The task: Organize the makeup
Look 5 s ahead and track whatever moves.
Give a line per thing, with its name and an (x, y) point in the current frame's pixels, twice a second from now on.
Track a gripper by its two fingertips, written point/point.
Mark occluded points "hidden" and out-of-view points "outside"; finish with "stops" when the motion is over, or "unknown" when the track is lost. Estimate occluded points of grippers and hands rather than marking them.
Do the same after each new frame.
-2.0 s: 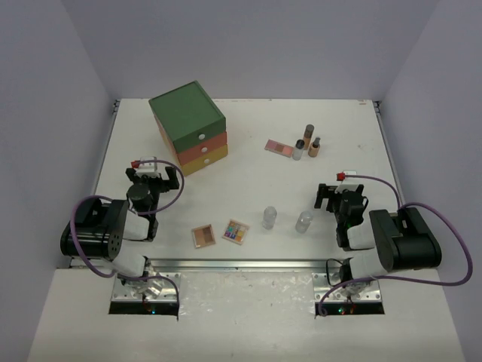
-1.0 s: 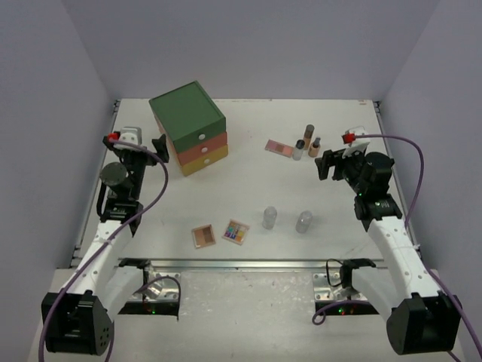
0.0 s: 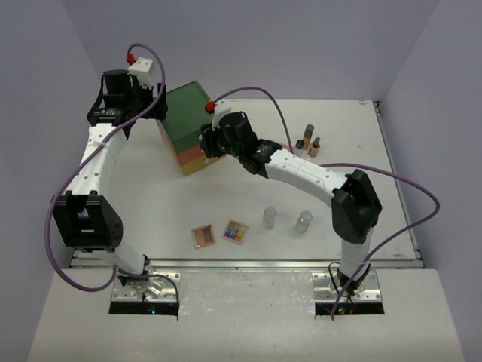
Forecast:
green drawer: (192, 124) (192, 124) (192, 124) (192, 124) (192, 124) (194, 127) (206, 139) (210, 144) stops
robot's left gripper: (149, 101)/(170, 107) (155, 112)/(172, 113) (155, 112)/(173, 112) (155, 112)/(173, 112) (155, 112)/(173, 112) (154, 110)/(172, 110) (153, 110)/(172, 110) (151, 95)/(173, 102) (189, 175)/(194, 201) (206, 219)/(204, 245) (207, 231)/(208, 255)
robot's right gripper: (201, 144)/(210, 140) (193, 134)/(201, 131) (195, 133)/(203, 129) (197, 138)/(205, 134) (199, 136)/(204, 135) (201, 138)/(204, 136) (218, 160)/(224, 156) (219, 178)/(238, 163) (240, 194)/(260, 175) (248, 192)/(270, 176) (261, 195)/(285, 182)

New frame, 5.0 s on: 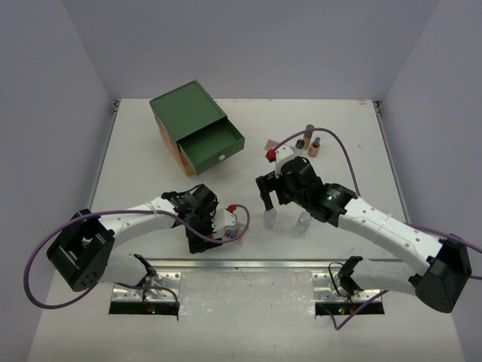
brown eyeshadow palette: (203, 236) (203, 236) (203, 234) (202, 231) (210, 196) (217, 144) (214, 127) (214, 139) (211, 148) stops
robot's left gripper: (207, 231)/(208, 255) (205, 230)/(207, 254) (208, 237)/(208, 252) (204, 236)/(205, 251) (214, 208)/(216, 224) (213, 96)/(225, 112) (211, 120)/(222, 134) (211, 133)/(222, 148) (210, 129)/(224, 149) (168, 71)/(192, 88) (154, 99)/(177, 111)
robot's right gripper: (261, 195)/(285, 182) (264, 196)/(288, 184) (265, 197)/(289, 184) (267, 195)/(292, 182) (274, 189)/(300, 179) (275, 188)/(301, 178) (277, 189)/(302, 179) (276, 191)/(301, 181) (267, 190)/(289, 175) (233, 211)/(246, 187) (228, 236)/(241, 215)

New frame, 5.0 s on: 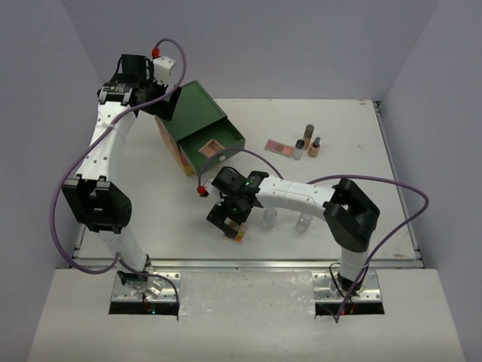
multicolored eyeshadow palette: (236, 232) (236, 232) (234, 231) (191, 190) (190, 150) (202, 148) (211, 148) stops
robot's left gripper: (154, 99)/(177, 111) (153, 101)/(175, 113) (146, 103)/(169, 115) (146, 102)/(170, 115) (149, 104)/(172, 115) (150, 106)/(173, 116) (151, 106)/(174, 117) (151, 108)/(174, 119) (152, 113)/(175, 124) stops
robot's right gripper: (228, 236)/(241, 215) (231, 245)/(244, 226) (232, 243)/(241, 228) (192, 224)/(201, 204) (195, 127)/(213, 117) (206, 151)/(223, 142) (195, 142)/(217, 125) (267, 99)/(288, 83) (265, 144)/(282, 131) (268, 158)/(283, 145) (267, 154)/(283, 142)

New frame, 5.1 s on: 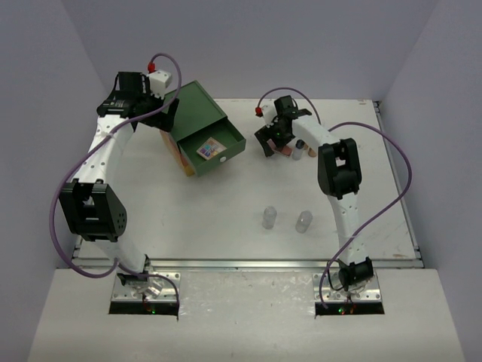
green drawer: (212, 146) (212, 146) (212, 146) (212, 146) (212, 146) (212, 146) (212, 146) (207, 140) (201, 133) (194, 124) (194, 124)
multicolored eyeshadow palette: (211, 149) (211, 149) (211, 149) (211, 149) (211, 149) (211, 149) (211, 149) (208, 144) (204, 140) hidden hidden
pink blush palette: (278, 147) (275, 145) (269, 140) (246, 111) (206, 124) (208, 145) (209, 146) (205, 142) (202, 138) hidden hidden
robot's right gripper: (267, 154)/(283, 142) (270, 152)/(277, 147) (262, 149)/(270, 145) (253, 81)/(262, 71) (205, 140)/(204, 127) (203, 142)/(203, 117) (228, 131)/(239, 126) (225, 161)/(232, 161) (207, 142)/(214, 142) (202, 132)/(210, 132) (210, 159)/(219, 155)

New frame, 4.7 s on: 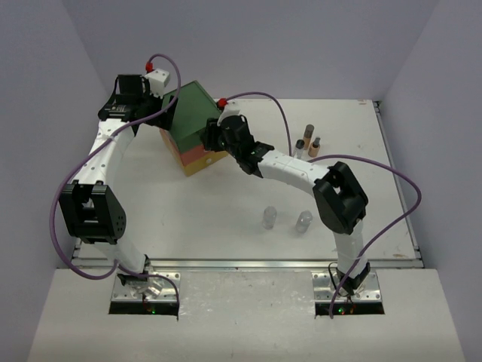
orange drawer: (195, 137) (195, 137) (195, 137) (195, 137) (195, 137) (206, 149) (213, 157) stops
clear bottle with black cap: (298, 150) (298, 150) (298, 150) (298, 150) (298, 150) (298, 150) hidden (298, 150) (298, 150) (298, 150) (290, 137)
robot's right gripper: (202, 136)/(211, 135) (204, 153)/(212, 150) (206, 151)/(212, 148) (203, 147)/(209, 146) (204, 147)/(207, 146) (218, 163)/(220, 162) (222, 176)/(238, 164) (293, 127)/(315, 127) (293, 142)/(312, 140) (295, 147)/(303, 147) (294, 148)/(300, 147)

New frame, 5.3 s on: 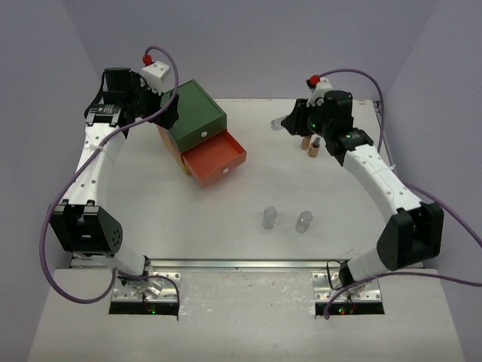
clear bottle with black cap: (282, 122) (230, 131) (222, 135) hidden hidden hidden (221, 167) (221, 167) (221, 167) (221, 167) hidden
clear bottle with clear cap: (270, 218) (270, 218) (270, 218) (270, 218) (270, 218) (270, 218) (270, 218) (269, 218) (264, 218) (252, 185) (234, 174)
robot's left gripper: (160, 101)/(181, 116) (209, 114)/(219, 141) (220, 130)/(226, 153) (223, 137)/(226, 145) (213, 146)/(218, 151) (212, 149)/(222, 159) (216, 138)/(228, 150) (214, 135)/(227, 148) (214, 140)/(226, 154) (227, 153)/(229, 177) (235, 165)/(236, 187)
robot's right gripper: (282, 122)/(288, 121) (232, 129)/(236, 128) (225, 134)/(229, 133) (223, 136)/(227, 135) (264, 138)/(287, 139) (274, 165)/(298, 161) (264, 203)/(282, 186) (264, 221)/(278, 206) (265, 219)/(271, 213) (252, 177)/(258, 173) (235, 169)/(239, 166)

